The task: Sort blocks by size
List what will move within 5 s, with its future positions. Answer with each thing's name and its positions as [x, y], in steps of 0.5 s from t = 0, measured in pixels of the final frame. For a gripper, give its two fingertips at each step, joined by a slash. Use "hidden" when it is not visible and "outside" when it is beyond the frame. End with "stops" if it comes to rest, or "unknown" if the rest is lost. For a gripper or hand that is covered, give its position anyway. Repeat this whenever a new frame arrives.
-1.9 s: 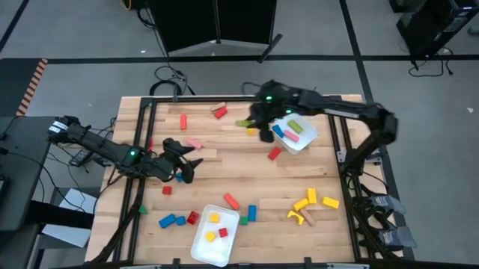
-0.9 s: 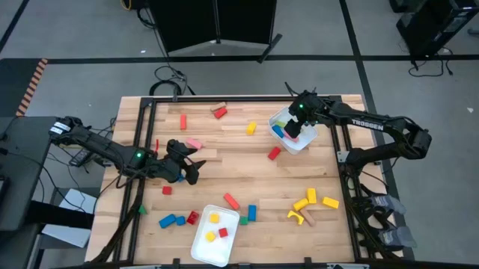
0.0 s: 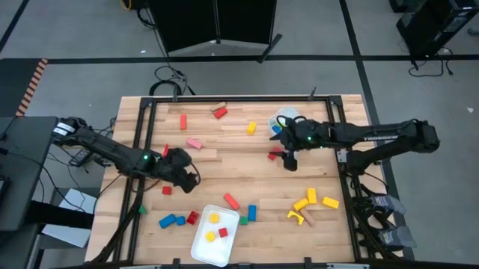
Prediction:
small blue cube: hidden hidden hidden hidden hidden [208, 191] [221, 234] [219, 238] stops
robot's left gripper: [190, 165]/[198, 175] [187, 187]/[190, 200] [177, 171]/[184, 182] [178, 172]/[184, 183] [182, 176]/[185, 181] [213, 191]/[213, 198] [221, 231]/[219, 239] [219, 222]/[216, 242] [216, 193]/[216, 211] [204, 172]/[207, 188] [195, 156]/[200, 171]
robot's right gripper: [269, 153]/[270, 140] [270, 157]/[270, 144] [268, 156]/[269, 143] [269, 158]/[269, 145] [268, 158]/[269, 145] [268, 160]/[269, 147] [268, 165]/[268, 152] [269, 172]/[268, 158] [265, 173]/[266, 159] [250, 150]/[251, 137] [258, 140]/[254, 129]

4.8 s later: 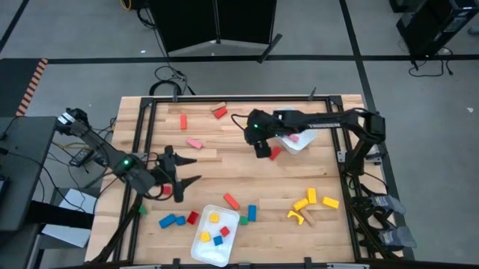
robot's left gripper: [197, 160]/[201, 176] [195, 155]/[200, 170] [195, 154]/[200, 168] [195, 154]/[200, 168] [195, 153]/[200, 167] [195, 153]/[200, 167] [195, 150]/[202, 161] [197, 153]/[202, 163] [196, 152]/[202, 161] [194, 141]/[200, 150] [193, 136]/[193, 147]
robot's right gripper: [251, 144]/[249, 131] [260, 140]/[256, 130] [272, 158]/[267, 147] [277, 159]/[271, 149] [276, 158]/[273, 153] [268, 151]/[266, 145] [290, 126]/[292, 120] [284, 130]/[289, 115] [276, 145]/[278, 130] [271, 148]/[273, 134] [273, 157]/[273, 144]

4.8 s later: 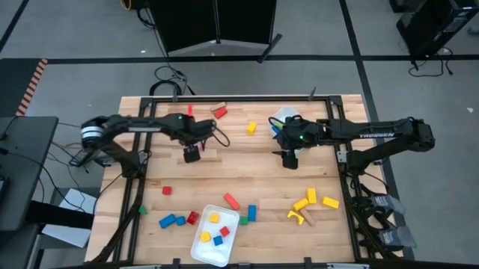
pink long block: [195, 143] [195, 143] hidden hidden [265, 118] [277, 118] [289, 120] [289, 124] stops
robot's left gripper: [190, 136]/[193, 147] [194, 136]/[193, 147] [194, 141]/[193, 150] [195, 144]/[195, 148] [242, 122]/[243, 127] [283, 117]/[285, 120] [285, 116]/[290, 121] [275, 100]/[282, 107] [225, 115]/[228, 120] [203, 130]/[205, 135] [203, 133]/[205, 138]
robot's right gripper: [272, 153]/[273, 140] [273, 158]/[273, 145] [273, 158]/[273, 146] [274, 156]/[274, 143] [294, 130]/[298, 115] [298, 128]/[301, 113] [291, 132]/[294, 117] [291, 137]/[294, 122] [270, 159]/[271, 145] [271, 199]/[269, 186] [288, 202]/[286, 186]

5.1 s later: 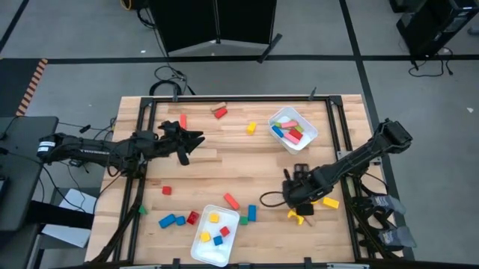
yellow rectangular block: [311, 196] hidden hidden hidden hidden [294, 173] [278, 173] [266, 168] [267, 150] [270, 132] [271, 128]
robot's left gripper: [203, 133]/[205, 138] [203, 133]/[205, 138] [203, 133]/[205, 138] [203, 132]/[205, 138] [203, 132]/[205, 137] [203, 132]/[205, 137] [202, 126]/[204, 132] [202, 126]/[204, 131] [202, 126]/[204, 131] [200, 122]/[203, 127] [197, 116]/[200, 120]
robot's right gripper: [297, 199]/[296, 184] [304, 193]/[317, 184] [303, 196]/[318, 189] [304, 197]/[318, 192] [306, 194]/[313, 192] [295, 177]/[300, 174] [271, 177]/[272, 170] [260, 173]/[260, 165] [261, 151]/[261, 144] [266, 134]/[267, 127] [266, 131]/[268, 124]

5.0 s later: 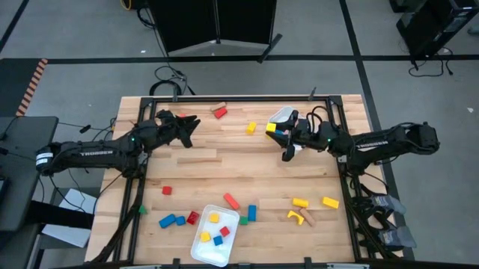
yellow rectangular block: [271, 128] [272, 126] [272, 135] [284, 117] [292, 132] [292, 132] [292, 132] [292, 132] [292, 132] hidden hidden
robot's left gripper: [197, 116]/[200, 120] [197, 117]/[201, 121] [197, 118]/[201, 122] [197, 118]/[201, 122] [197, 118]/[200, 121] [186, 118]/[192, 119] [183, 117]/[191, 118] [181, 118]/[189, 120] [173, 118]/[184, 121] [177, 123]/[190, 125] [178, 126]/[187, 127]
robot's right gripper: [266, 131]/[268, 124] [267, 127]/[268, 121] [268, 137]/[267, 130] [280, 115]/[285, 113] [275, 112]/[288, 104] [280, 112]/[285, 100] [267, 122]/[272, 112] stops

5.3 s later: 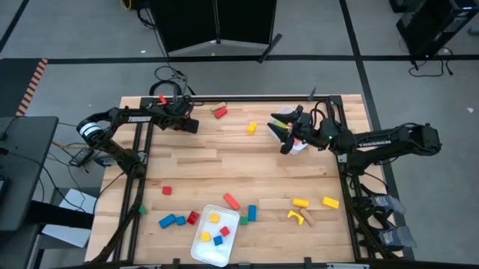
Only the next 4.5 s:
coral red long block: hidden [194, 116] [242, 114] [273, 116] [282, 117] [282, 122] stops
robot's left gripper: [180, 126]/[184, 127] [192, 122]/[196, 124] [240, 117]/[243, 120] [273, 121]/[275, 124] [279, 120]/[283, 127] [266, 113]/[272, 124] [218, 110]/[224, 117] [199, 119]/[205, 124] [200, 120]/[206, 126] [202, 115]/[207, 121]
robot's right gripper: [267, 124]/[271, 115] [269, 122]/[272, 114] [279, 112]/[281, 102] [279, 116]/[282, 106] [279, 117]/[282, 107] [275, 126]/[277, 116] [264, 131]/[267, 124] [272, 168]/[274, 158] [298, 199]/[303, 187] [324, 213]/[331, 201]

